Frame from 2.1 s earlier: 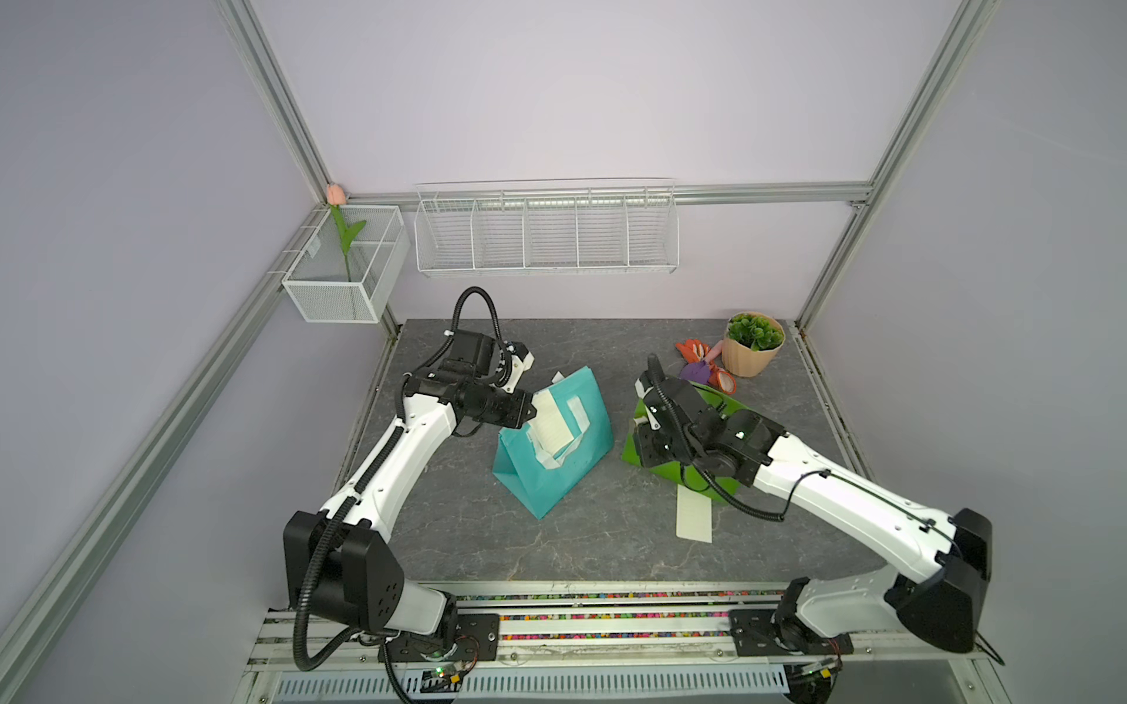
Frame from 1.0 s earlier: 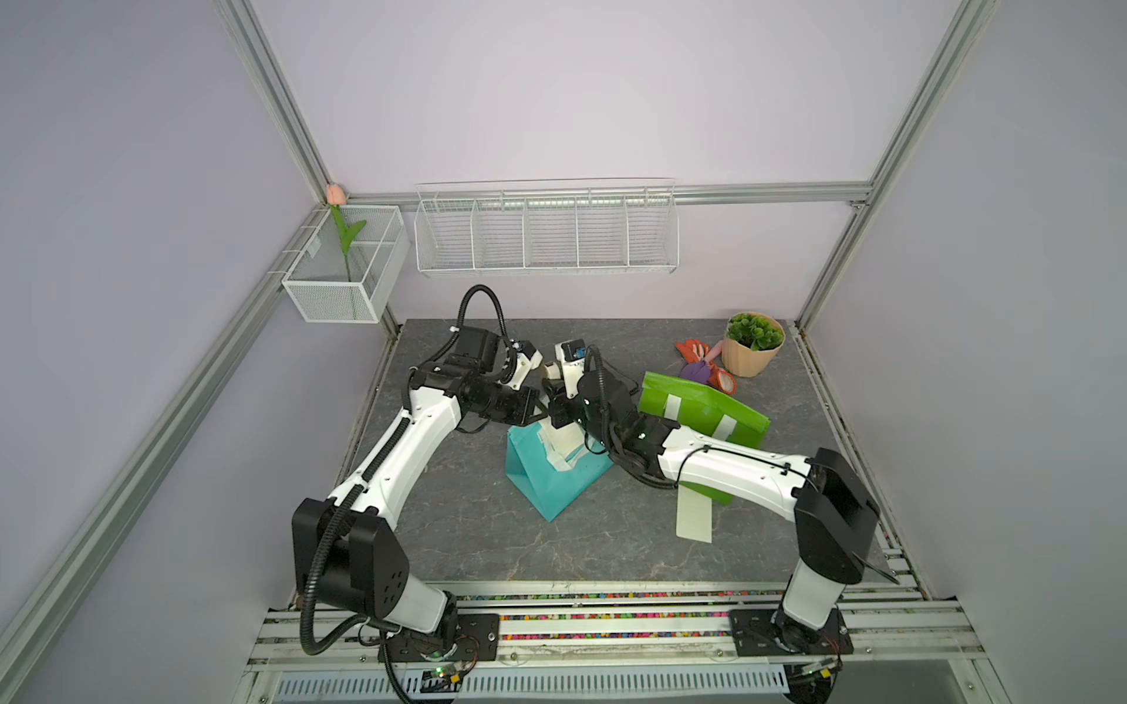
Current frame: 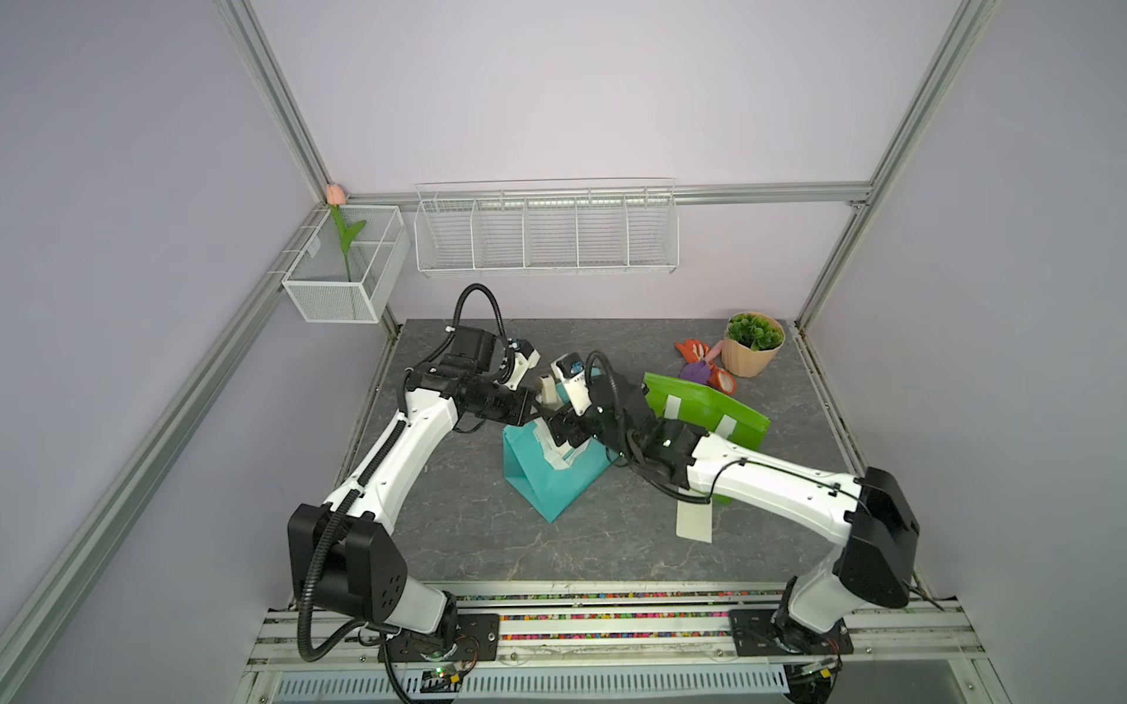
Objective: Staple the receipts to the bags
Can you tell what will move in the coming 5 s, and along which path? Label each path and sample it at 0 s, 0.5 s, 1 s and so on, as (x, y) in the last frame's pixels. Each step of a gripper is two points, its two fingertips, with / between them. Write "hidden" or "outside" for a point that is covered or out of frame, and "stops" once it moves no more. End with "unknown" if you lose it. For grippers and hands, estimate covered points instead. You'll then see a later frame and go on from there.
teal bag: (558, 449) (574, 438) (581, 431) (581, 429) (575, 423) (577, 420) (573, 416) (569, 416) (557, 407) (563, 406) (549, 389)
white paper receipt: (557, 431) (570, 424) (578, 410) (576, 410) (571, 408) (573, 406) (570, 403) (568, 403) (560, 398) stops
small cream stapler: (548, 391) (569, 387) (576, 375) (578, 373) (577, 378) (579, 378) (577, 375) (575, 373) (571, 374) stops
robot's left gripper: (540, 412)/(541, 412) (556, 405)/(557, 405) (565, 389)/(566, 390) (565, 390)/(566, 391) (561, 390)/(562, 391) (565, 389)/(565, 390) (562, 385)/(562, 386) stops
robot's right gripper: (540, 408)/(576, 383) (585, 404)/(600, 368) (574, 393)/(582, 361) (574, 385)/(580, 355) (583, 394)/(585, 358) (577, 384)/(575, 345) (572, 397)/(566, 354) (567, 391)/(562, 363) (562, 387)/(559, 372) (563, 408)/(556, 365) (576, 406)/(570, 363)

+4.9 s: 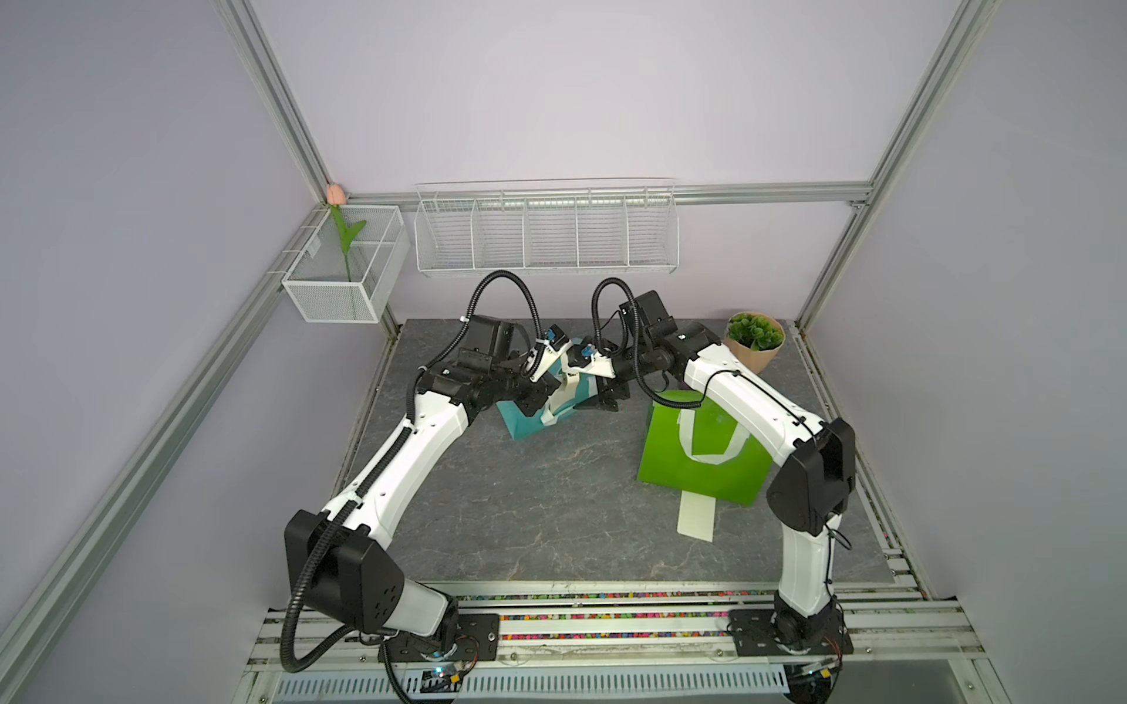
teal bag: (549, 389) (547, 387) (544, 382) (550, 386) (580, 405) (584, 414) (578, 421) (570, 421) (560, 416) stops
small cream stapler: (570, 382) (573, 382) (576, 382) (576, 376) (577, 365) (576, 361) (573, 362) (575, 355) (660, 315) hidden hidden
robot's left gripper: (557, 383)/(558, 384) (561, 385)/(562, 386) (564, 386)/(565, 387) (564, 384)/(565, 385) (567, 377)/(568, 378) (566, 377)/(567, 378) (564, 383)/(565, 383) (558, 382)/(559, 382) (511, 366)/(549, 373) (580, 341)/(617, 365) (639, 361)/(662, 393)
robot's right gripper: (575, 406)/(570, 363) (574, 408)/(569, 368) (571, 401)/(569, 374) (570, 395)/(569, 373) (587, 365)/(609, 326) (579, 377)/(607, 356) (563, 364)/(589, 347) (568, 356)/(578, 350) (644, 303)/(657, 298) (801, 389)/(818, 391) (795, 475)/(808, 480)

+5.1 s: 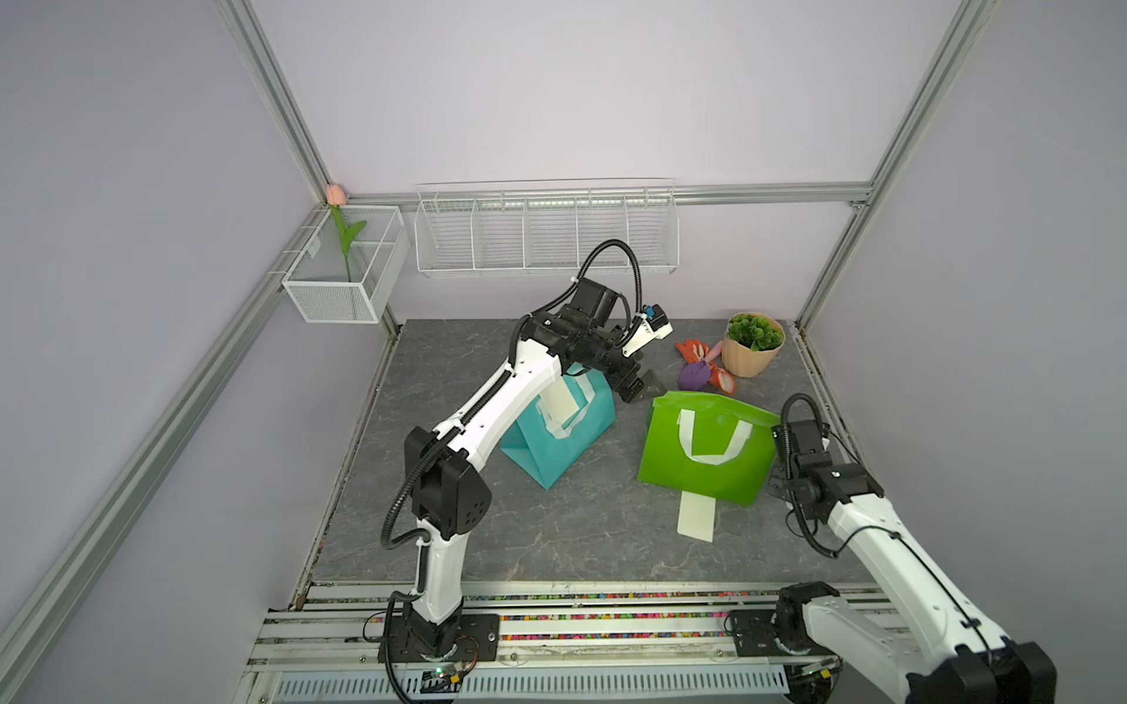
teal bag: (557, 421) (557, 421) (557, 421) (552, 424) (535, 429) stops
green bag: (710, 447) (710, 447) (701, 439) (678, 425) (649, 420) (647, 410) (649, 419) stops
white paper receipt: (696, 514) (696, 514) (696, 512) (697, 509) (697, 509) (698, 507) (702, 501) (707, 484) (685, 456) (666, 431) (662, 429)
robot's left gripper: (644, 358)/(665, 392) (670, 379)/(682, 406) (674, 399)/(675, 401) (633, 387)/(634, 388) (608, 386)/(609, 387) (597, 374)/(612, 389) (589, 366)/(608, 384) (585, 389)/(610, 404) (636, 392)/(653, 400) (657, 392)/(665, 397) (663, 397)/(664, 398)
robot's right gripper: (791, 481)/(805, 485) (785, 485)/(797, 490) (774, 472)/(801, 485) (735, 463)/(779, 479) (711, 485)/(741, 492) (699, 490)/(723, 494) (706, 487)/(708, 487) (712, 471)/(715, 471) (687, 439)/(692, 437) (669, 413)/(674, 411) (657, 413)/(680, 403)

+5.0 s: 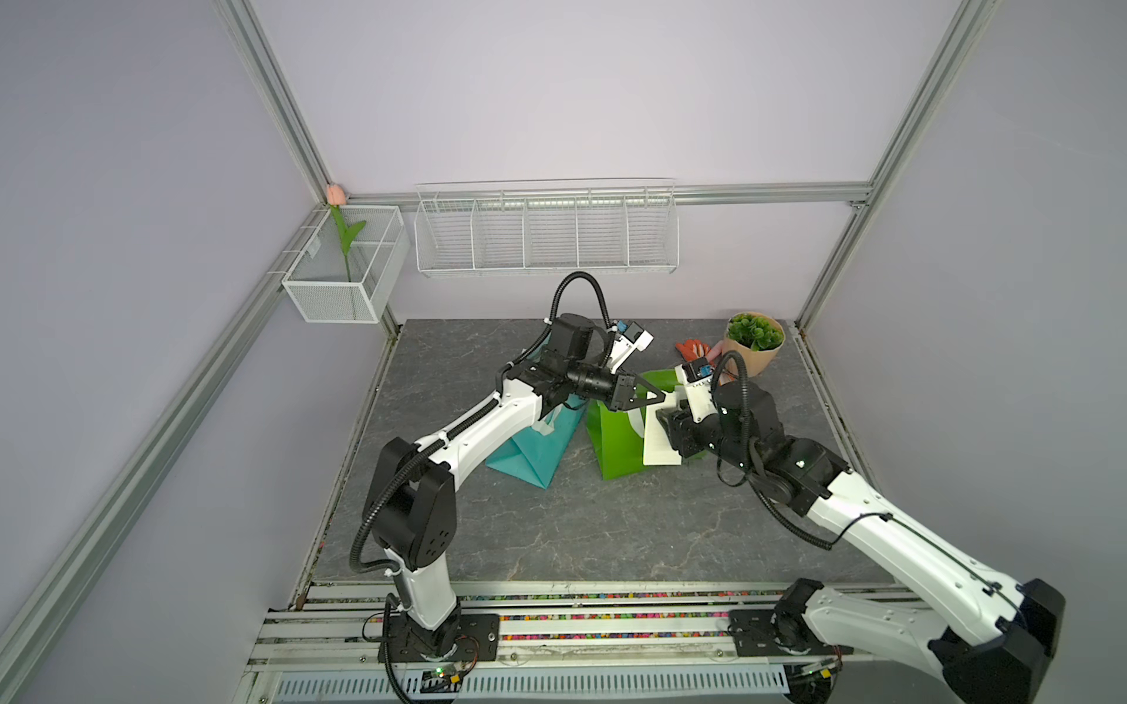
white paper receipt: (662, 429) (653, 415) (652, 414) (652, 417) (652, 415) (653, 412) (655, 410) (652, 406) (652, 404) (653, 405) (646, 414)
robot's left gripper: (663, 397)/(663, 398) (653, 383)/(653, 383) (653, 384)/(653, 384) (651, 386)/(651, 386) (637, 377)/(645, 390) (633, 358)/(645, 373) (636, 378)/(647, 391) (640, 378)/(647, 387) (642, 379)/(643, 380) (645, 384)/(645, 385) (639, 391)/(639, 392)
robot's right gripper: (657, 413)/(680, 403) (658, 424)/(684, 405) (654, 414)/(658, 410) (655, 406)/(662, 399) (660, 400)/(661, 399) (656, 402)/(657, 402) (657, 397)/(658, 397) (654, 391)/(655, 390) (649, 396)/(673, 382) (743, 457)/(789, 467) (774, 475)/(812, 506)

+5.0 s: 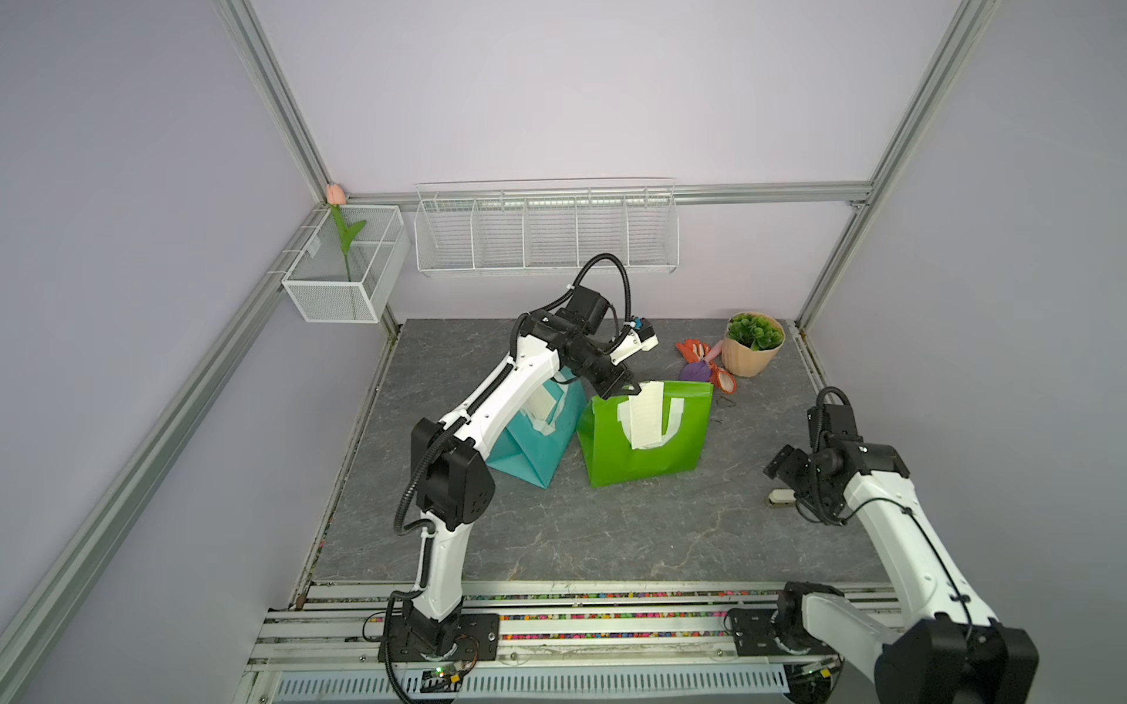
small cream stapler: (782, 498) (782, 498) (783, 497) (769, 437) (743, 389) (703, 372) (664, 356) (662, 362) (658, 369) (653, 375) (657, 382)
robot's right gripper: (774, 475)/(812, 506) (779, 474)/(805, 509) (776, 492)/(786, 506) (770, 455)/(778, 461) (722, 380)/(732, 381) (669, 355)/(678, 352) (653, 359)/(662, 357) (649, 367)/(667, 361) (660, 351)/(698, 335) (658, 382)/(678, 355) (652, 381)/(665, 352)

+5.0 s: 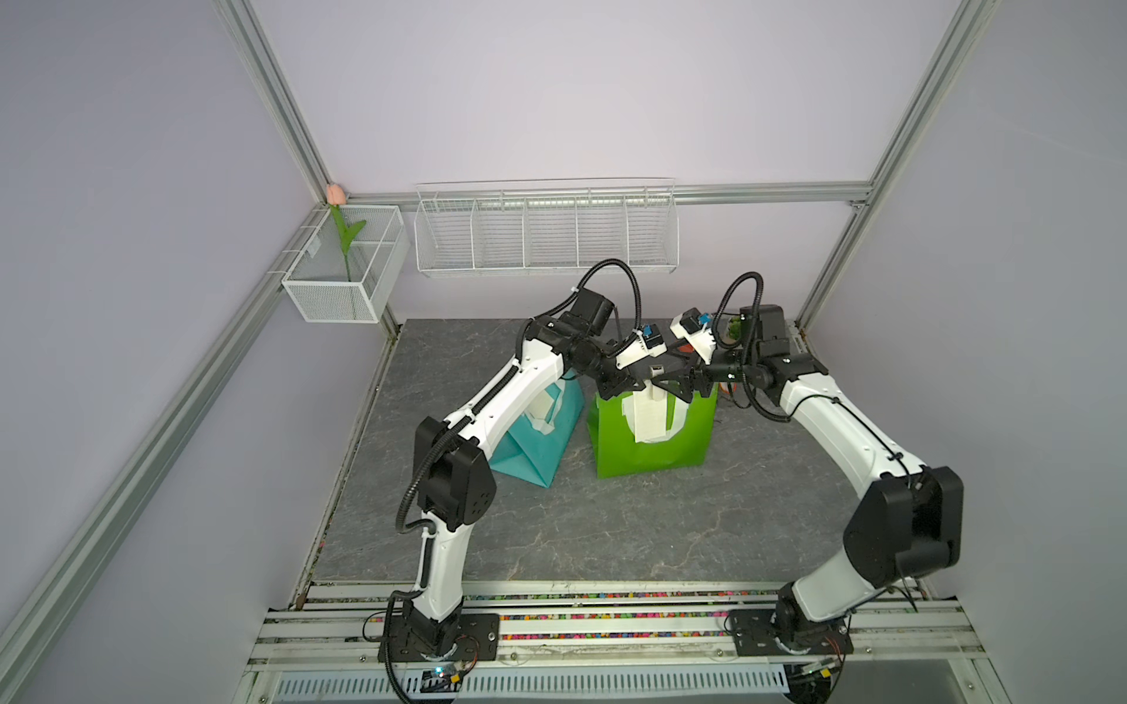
white paper receipt: (650, 410) (648, 401) (646, 401) (644, 400) (642, 400) (645, 398) (645, 394) (649, 394) (658, 394) (669, 398) (668, 394)
small cream stapler: (657, 382) (657, 375) (655, 375) (653, 375) (651, 375) (651, 375) (650, 372) (654, 371) (661, 366) (668, 364) (691, 344)
robot's right gripper: (652, 381)/(665, 352) (651, 386)/(661, 353) (645, 395)/(656, 357) (644, 393)/(652, 352) (646, 397)/(654, 354) (642, 400)/(647, 355) (644, 381)/(646, 367) (639, 390)/(647, 349) (670, 389)/(709, 365) (662, 382)/(687, 372) (668, 370)/(677, 367)

